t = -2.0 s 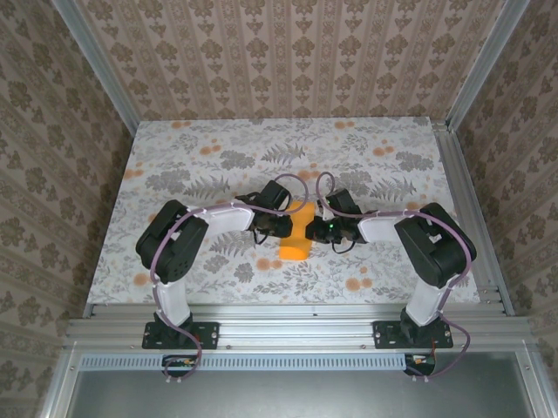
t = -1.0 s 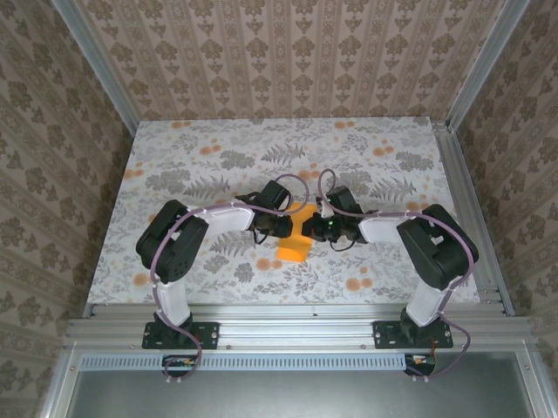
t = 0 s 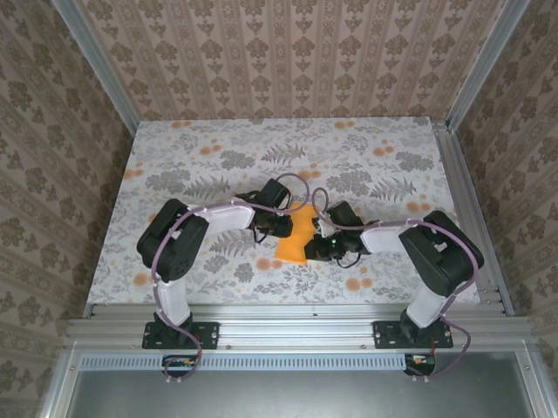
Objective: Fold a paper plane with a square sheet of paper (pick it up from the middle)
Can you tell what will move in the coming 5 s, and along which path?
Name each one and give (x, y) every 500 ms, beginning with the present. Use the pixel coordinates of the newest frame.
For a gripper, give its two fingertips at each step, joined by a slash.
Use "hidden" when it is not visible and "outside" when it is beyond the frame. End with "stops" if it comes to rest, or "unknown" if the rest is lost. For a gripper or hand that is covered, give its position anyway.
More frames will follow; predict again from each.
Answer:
orange paper sheet: (296, 233) (297, 233) (297, 233) (295, 233) (293, 233) (290, 233) (288, 233) (286, 233) (285, 233) (287, 226) (282, 203)
robot's left gripper: (280, 233)/(285, 234) (280, 233)/(285, 234) (280, 233)/(285, 234) (281, 232)/(286, 233) (278, 231)/(286, 233) (263, 240)/(277, 242) (269, 241)/(282, 241) (270, 241)/(279, 241) (270, 241)/(278, 241) (264, 231)/(277, 230) (256, 225)/(271, 220)
robot's right gripper: (304, 258)/(305, 258) (304, 261)/(305, 261) (298, 257)/(299, 258) (308, 260)/(311, 261) (307, 234)/(313, 236) (305, 234)/(312, 237) (299, 234)/(307, 237) (291, 229)/(298, 233) (290, 236)/(294, 238) (292, 230)/(293, 230) (287, 206)/(288, 206)

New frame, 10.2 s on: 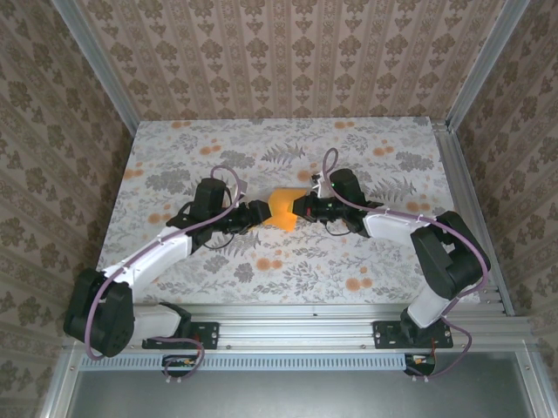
robot's left gripper: (262, 220)/(272, 214) (266, 221)/(274, 216) (257, 228)/(270, 223) (255, 231)/(269, 224) (259, 227)/(272, 220) (259, 227)/(272, 220) (260, 225)/(273, 218) (261, 226)/(271, 220) stops

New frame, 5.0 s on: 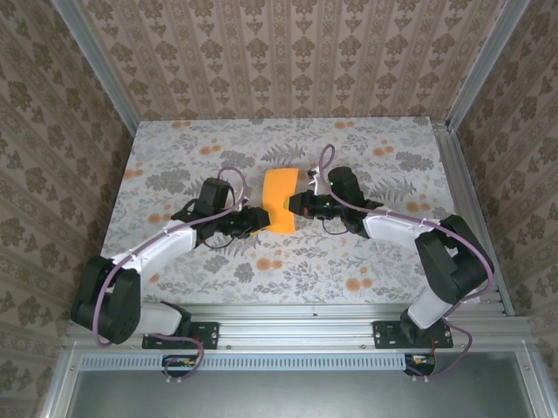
robot's left gripper: (265, 227)/(271, 223) (266, 226)/(268, 225) (260, 232)/(263, 231) (258, 232)/(266, 228) (260, 231)/(269, 226) (260, 229)/(269, 224) (259, 231)/(269, 225) (261, 232)/(270, 226) (263, 232)/(272, 226) (266, 230)/(271, 226) (267, 231)/(269, 230)

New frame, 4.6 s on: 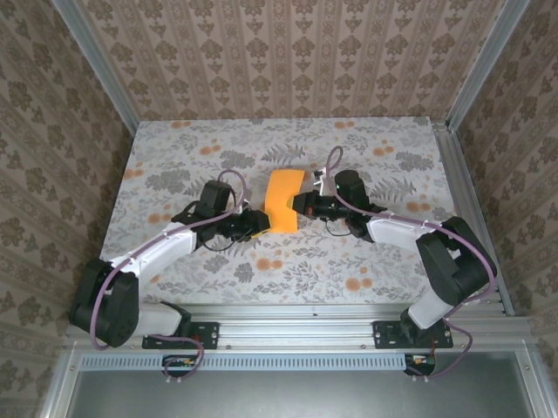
orange paper sheet: (282, 201) (282, 201) (283, 211) (294, 220) (301, 220) (303, 218) (303, 217) (307, 215) (313, 212) stops
robot's left gripper: (266, 230)/(271, 226) (267, 231)/(268, 230) (271, 236)/(271, 236) (279, 246)/(279, 246) (285, 242)/(285, 242) (291, 239)/(291, 239) (296, 234)/(296, 234) (303, 227)/(303, 227) stops
robot's right gripper: (288, 205)/(288, 205) (288, 205)/(288, 205) (290, 215)/(290, 215) (296, 231)/(302, 234) (309, 230)/(321, 231) (309, 226)/(313, 227) (309, 228)/(311, 228) (309, 228)/(311, 229) (320, 210)/(324, 211) stops

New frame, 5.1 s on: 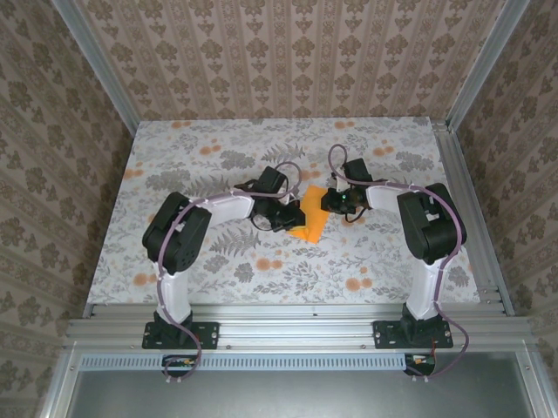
robot's left gripper: (305, 227)/(305, 227) (311, 223)/(311, 223) (314, 222)/(314, 222) (315, 224)/(315, 224) (316, 224)/(316, 224) (318, 227)/(318, 227) (319, 225)/(319, 225) (318, 227)/(319, 227) (318, 228)/(320, 227) (318, 228)/(325, 224) (319, 228)/(321, 228)

